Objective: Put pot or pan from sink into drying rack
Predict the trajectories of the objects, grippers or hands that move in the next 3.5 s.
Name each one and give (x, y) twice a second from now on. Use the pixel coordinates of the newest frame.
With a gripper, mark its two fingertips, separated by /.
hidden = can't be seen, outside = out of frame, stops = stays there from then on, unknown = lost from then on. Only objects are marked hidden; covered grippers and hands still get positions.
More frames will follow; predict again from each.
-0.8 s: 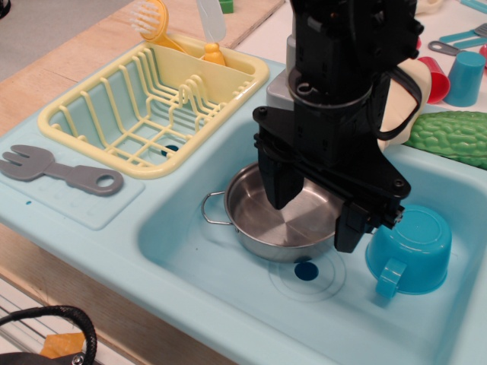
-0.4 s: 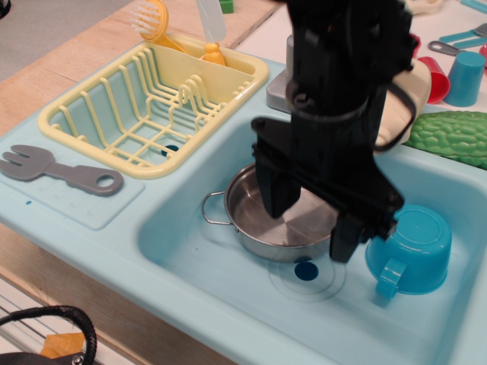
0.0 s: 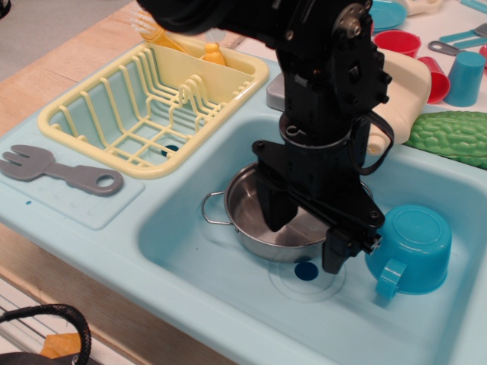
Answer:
small steel pot: (286, 210) (285, 210) (277, 211) (259, 215) (255, 182) (227, 122) (161, 88) (132, 85)
black robot gripper: (276, 229)/(331, 271) (292, 241)/(320, 269) (304, 247)/(317, 263) (293, 248)/(305, 264) (295, 225)/(307, 240) (265, 165)/(276, 178) (189, 116)/(199, 128) (154, 103)/(162, 114)

